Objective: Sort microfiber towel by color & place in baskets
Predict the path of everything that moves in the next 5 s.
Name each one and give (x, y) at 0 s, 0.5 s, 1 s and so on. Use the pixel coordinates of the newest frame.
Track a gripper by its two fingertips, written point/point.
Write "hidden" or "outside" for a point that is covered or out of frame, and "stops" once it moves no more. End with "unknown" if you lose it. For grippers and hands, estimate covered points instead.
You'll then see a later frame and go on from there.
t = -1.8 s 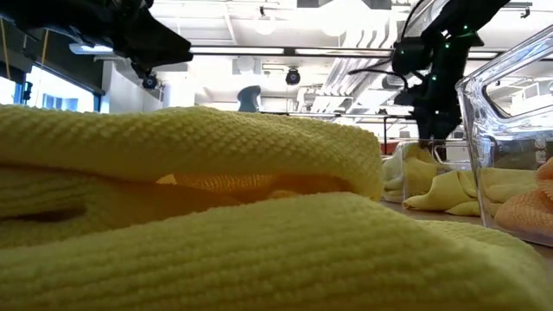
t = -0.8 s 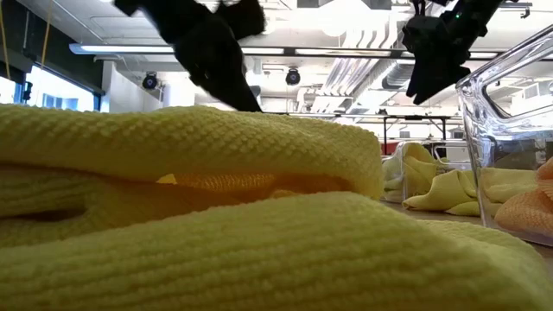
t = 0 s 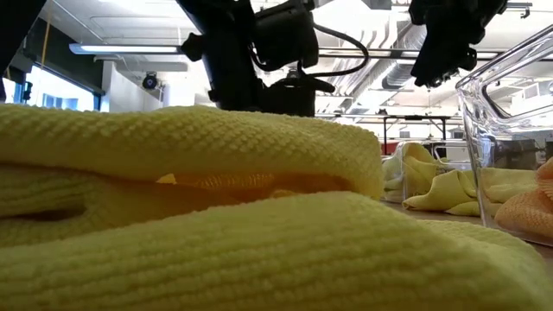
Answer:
orange microfiber towel: hidden (373, 62) (455, 21) (495, 26) (514, 50) (506, 91) (506, 91) (506, 91) (506, 91) (507, 90) (524, 119)
robot's left gripper: (271, 212)/(271, 213) (368, 2)/(368, 2) outside outside outside outside outside (384, 25)/(385, 16) (218, 66)/(218, 64) (181, 50)/(181, 48) (177, 57)/(176, 55)
robot's right gripper: (414, 77)/(417, 85) (411, 74)/(415, 80) (409, 73)/(414, 80) (408, 73)/(413, 79) (410, 75)/(416, 81) (419, 76)/(423, 84) (426, 77)/(429, 86) (442, 81)/(446, 88) (496, 50)/(496, 50) outside outside

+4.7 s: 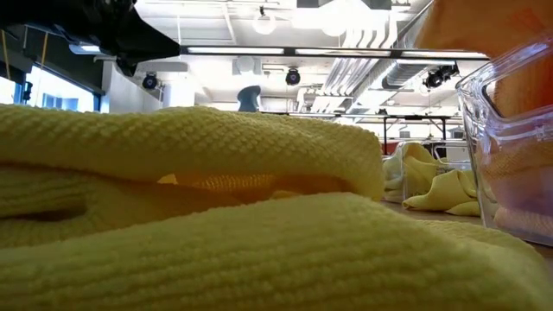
orange microfiber towel: (507, 89) (535, 139) (541, 149) (539, 125) (537, 107) (536, 117) stops
yellow microfiber towel: (471, 192) (471, 192) (471, 192) (471, 192) (471, 192) (471, 192) (471, 192) (471, 192) (471, 192) (474, 190) (463, 181)
robot's left gripper: (180, 52)/(180, 50) (176, 55)/(176, 53) (178, 51)/(177, 49) (178, 52)/(177, 49) (177, 53)/(177, 50) (177, 51)/(177, 48) (176, 30)/(175, 26) (198, 28)/(198, 25) (216, 33)/(215, 30) (203, 35)/(202, 34) (193, 47)/(191, 44)
robot's right gripper: outside outside outside outside outside outside (531, 83)/(531, 83) (460, 103)/(460, 103) (481, 136)/(486, 139) (504, 196)/(513, 188) (505, 202)/(506, 201)

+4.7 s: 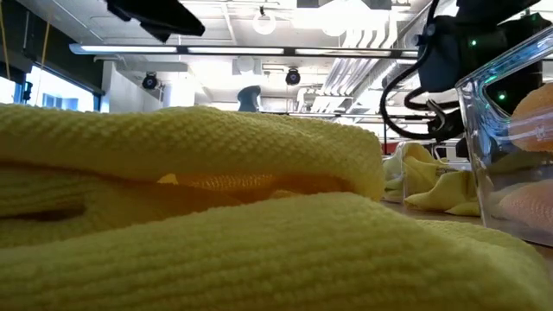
yellow microfiber towel: (415, 168) hidden (415, 168) (415, 170) (415, 171) (415, 174) (416, 177) stops
yellow microfiber towel: (475, 188) (455, 175) (399, 95) (398, 100) (412, 129) (416, 144) (419, 155) (421, 167) stops
robot's left gripper: (204, 35)/(202, 32) (187, 50)/(184, 47) (192, 40)/(190, 37) (188, 51)/(186, 49) (192, 55)/(190, 53) (192, 56)/(191, 54) (192, 56)/(191, 54) (192, 57)/(190, 55) (195, 77)/(193, 76) (147, 92)/(146, 91) (69, 124)/(68, 124)
robot's right gripper: (512, 223)/(520, 214) (480, 170)/(481, 170) (412, 59)/(412, 59) (424, 41)/(424, 41) (416, 95)/(416, 95) (397, 155)/(397, 155) (394, 181)/(399, 180) (398, 143)/(408, 144) (417, 121)/(426, 124) (399, 80)/(402, 93) (403, 107)/(406, 118)

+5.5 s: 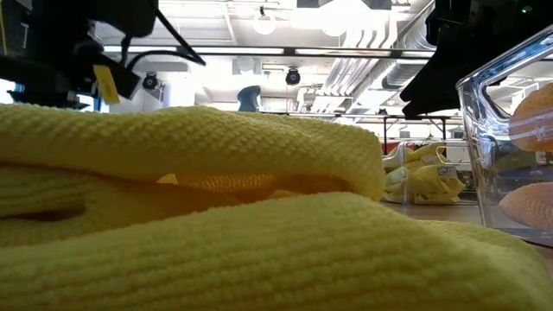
orange microfiber towel: hidden hidden hidden hidden hidden (240, 64) (266, 79) (368, 64) (471, 48) (524, 34) (541, 23)
robot's left gripper: (50, 157)/(49, 158) (145, 83)/(145, 83) (118, 90)/(116, 89) (46, 157)/(38, 165) (83, 128)/(83, 128) (242, 25)/(242, 25) (285, 31)/(285, 31) (283, 21)/(283, 17) (243, 84)/(244, 83) (202, 93)/(202, 89) (197, 91)/(197, 86)
robot's right gripper: (401, 100)/(403, 112) (380, 86)/(384, 97) (365, 89)/(368, 100) (367, 105)/(370, 116) (357, 99)/(360, 109) (301, 22)/(305, 33) (250, 52)/(261, 57) (278, 75)/(279, 76) outside/(412, 0) outside outside

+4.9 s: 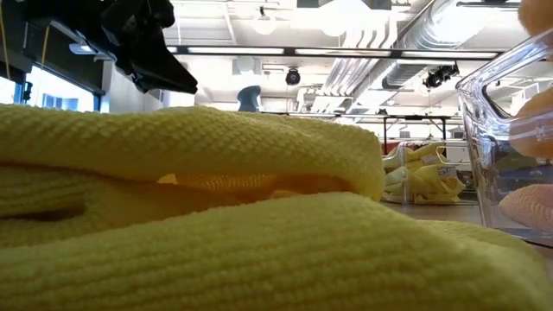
orange microfiber towel: (536, 126) (540, 135) (540, 141) (540, 142) (543, 139) (543, 140) (541, 143) (541, 144) (540, 150) (540, 156) (539, 160)
orange microfiber towel: (541, 22) (545, 26) hidden (547, 43) (548, 91) (548, 115) (542, 56) (544, 60) (546, 90) (547, 120) (548, 139)
robot's left gripper: (197, 91)/(197, 86) (194, 89)/(192, 84) (181, 93)/(179, 89) (180, 95)/(178, 90) stops

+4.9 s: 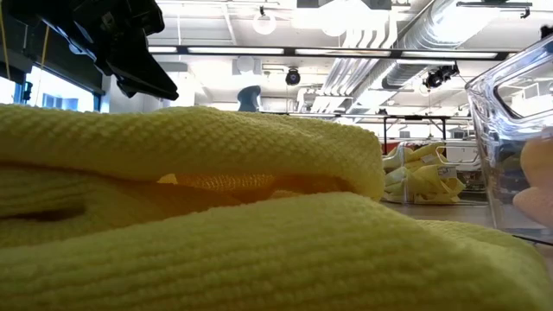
orange microfiber towel: (549, 143) (546, 128) (543, 113) (542, 104) stops
yellow microfiber towel: (229, 218) (229, 218) (229, 218) (227, 215) (223, 208) (238, 201) (325, 183) (378, 123) (404, 132) (429, 141) (440, 152)
robot's right gripper: outside outside (489, 6)/(503, 40) (365, 40)/(360, 67) (254, 126)/(231, 133) (228, 241)/(217, 232) (324, 169)/(324, 169) (400, 63)/(400, 63) (441, 42)/(441, 42) (447, 101)/(447, 101) (446, 147)/(446, 147)

